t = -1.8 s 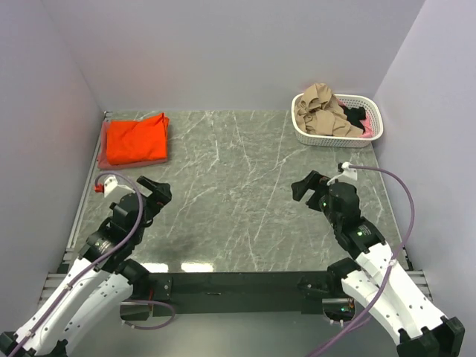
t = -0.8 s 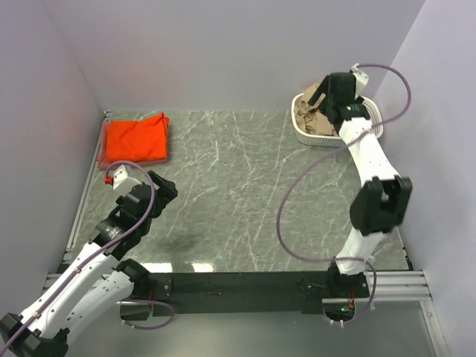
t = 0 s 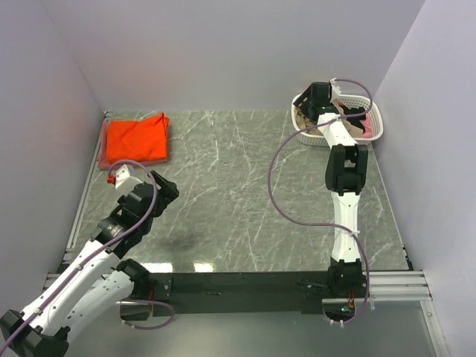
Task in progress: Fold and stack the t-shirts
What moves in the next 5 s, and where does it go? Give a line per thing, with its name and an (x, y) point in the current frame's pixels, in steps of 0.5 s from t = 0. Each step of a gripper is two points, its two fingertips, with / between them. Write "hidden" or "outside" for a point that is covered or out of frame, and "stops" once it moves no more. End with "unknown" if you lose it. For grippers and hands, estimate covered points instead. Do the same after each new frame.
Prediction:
tan t-shirt: (324, 117) (327, 111) (329, 106) (331, 100) (306, 103) (261, 127) (225, 184) (228, 203) (228, 203) (228, 199) (229, 191)
robot's left gripper: (154, 200)/(174, 184) (154, 199)/(175, 184) (155, 199)/(175, 184) (158, 198)/(178, 183) (156, 198)/(174, 183) (137, 205)/(152, 184) (137, 211)/(154, 189) (155, 209)/(173, 190) (161, 211)/(176, 195) (173, 194)/(177, 191) (175, 192)/(175, 192)
robot's right gripper: (297, 104)/(310, 115) (301, 98)/(310, 107) (310, 101)/(310, 101) (336, 53)/(336, 53) (338, 15)/(338, 15) (270, 13)/(270, 13) (285, 149)/(285, 149) (299, 190)/(299, 190) stops

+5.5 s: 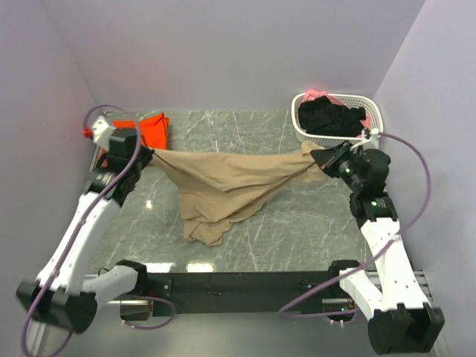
tan t-shirt: (229, 184) (234, 175) (249, 202) (250, 216) (248, 221) (248, 222) (248, 222) (248, 222) (247, 222) (228, 212) (221, 198)
robot's left gripper: (145, 148)/(145, 148) (89, 131)/(89, 131) (34, 151)/(34, 151) (48, 134)/(48, 134) (146, 142)/(146, 142) (165, 144)/(165, 144) (166, 142)/(183, 128) (191, 173)/(212, 162) (197, 230)/(218, 218) (188, 189)/(207, 175) (209, 152)/(229, 145)
robot's right gripper: (313, 151)/(313, 151) (354, 140)/(354, 140) (424, 175)/(424, 175) (422, 159)/(422, 159) (329, 148)/(329, 148) (309, 149)/(309, 149) (301, 139)/(316, 150) (278, 164)/(296, 171) (278, 195)/(296, 203) (238, 224)/(255, 226) (219, 232)/(236, 231)

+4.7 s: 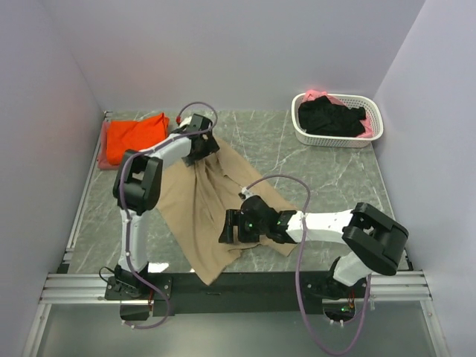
tan t-shirt: (213, 205) (227, 192) (227, 192) (228, 191) stops
robot's left gripper: (195, 164)/(214, 153) (225, 145)/(244, 140) (199, 165)/(222, 158) (184, 220)/(206, 210) (176, 195)/(196, 183) (160, 200)/(179, 183) (145, 242)/(162, 221) (146, 233)/(158, 217) (151, 220)/(158, 211) (161, 210)/(161, 210) (155, 212)/(155, 212)
robot's right gripper: (220, 240)/(237, 240) (229, 214)/(247, 215) (259, 202)/(279, 207) (253, 197)/(272, 202) (266, 187)/(284, 195) (280, 171)/(299, 181) (301, 199)/(321, 211) (301, 201)/(322, 213) (302, 201)/(322, 213) (303, 201)/(324, 213) (306, 205)/(327, 219)

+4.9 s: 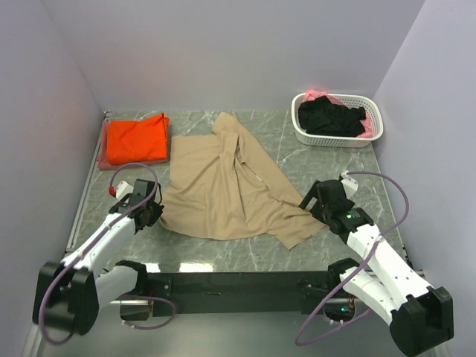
tan t-shirt: (231, 188) (229, 188) (229, 188) (229, 188) (231, 185) (240, 168) (232, 177) (240, 191) (245, 183) (242, 165) (243, 112)
robot's left gripper: (157, 214)/(157, 214) (152, 216)/(152, 216) (152, 213)/(152, 213) (152, 213)/(152, 213) (152, 211)/(152, 211) (139, 173)/(139, 173) (105, 134)/(105, 134) (68, 126)/(68, 126) (60, 109)/(60, 109) (112, 79)/(112, 79) (105, 26)/(105, 26)
robot's right gripper: (305, 203)/(326, 216) (320, 211)/(339, 228) (319, 217)/(331, 227) (319, 219)/(324, 223) (321, 216)/(321, 216) (349, 176)/(349, 176) (408, 141)/(408, 141) (449, 125)/(449, 125) (464, 114)/(464, 114) (395, 69)/(395, 69) (387, 12)/(387, 12)

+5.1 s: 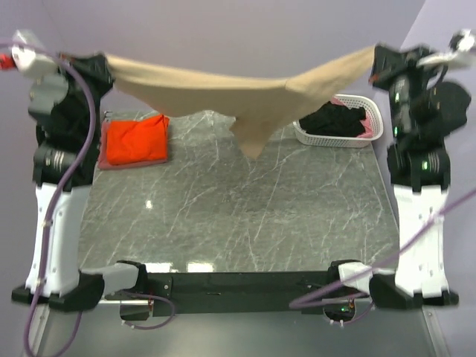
tan t-shirt: (244, 94) (231, 157) (238, 183) (239, 194) (235, 112) (240, 113) (232, 156) (235, 172) (238, 180) (241, 187) (241, 186)
robot's left gripper: (101, 54)/(101, 54) (148, 185)/(148, 185) (121, 172)/(121, 172) (101, 111)/(101, 111) (112, 32)/(112, 32) (104, 87)/(104, 87) (149, 191)/(149, 191) (152, 216)/(152, 216) (150, 225)/(150, 225) (153, 232)/(153, 232) (152, 233)/(152, 233)
robot's right gripper: (379, 45)/(379, 45) (322, 177)/(322, 177) (370, 172)/(370, 172) (397, 116)/(397, 116) (357, 20)/(357, 20) (353, 79)/(353, 79) (310, 182)/(310, 182) (323, 206)/(323, 206) (335, 221)/(335, 221) (337, 234)/(337, 234) (336, 225)/(336, 225)

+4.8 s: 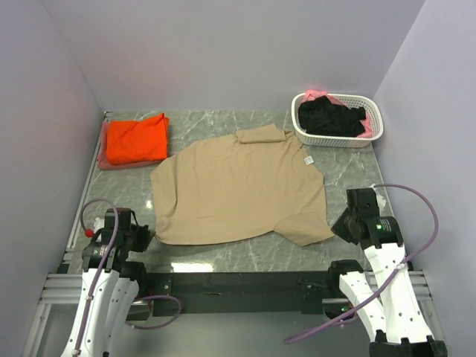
tan t-shirt: (241, 187) (241, 184) (240, 181) (240, 177) (239, 175) (238, 174) (237, 166) (256, 185) (281, 247) (246, 231) (235, 213)
robot's left gripper: (153, 233)/(153, 233) (151, 231)/(151, 231) (150, 216)/(150, 216) (150, 205)/(150, 205) (147, 200)/(147, 200) (149, 197)/(149, 197) (140, 185)/(140, 185) (82, 149)/(82, 149) outside (138, 148)/(138, 148) (156, 148)/(156, 148)
robot's right gripper: (336, 232)/(336, 232) (332, 213)/(332, 213) (326, 188)/(326, 188) (321, 172)/(321, 172) (315, 161)/(315, 161) (309, 154)/(309, 154) (323, 155)/(323, 155) (408, 139)/(408, 139) outside (347, 128)/(347, 128) (314, 136)/(314, 136)

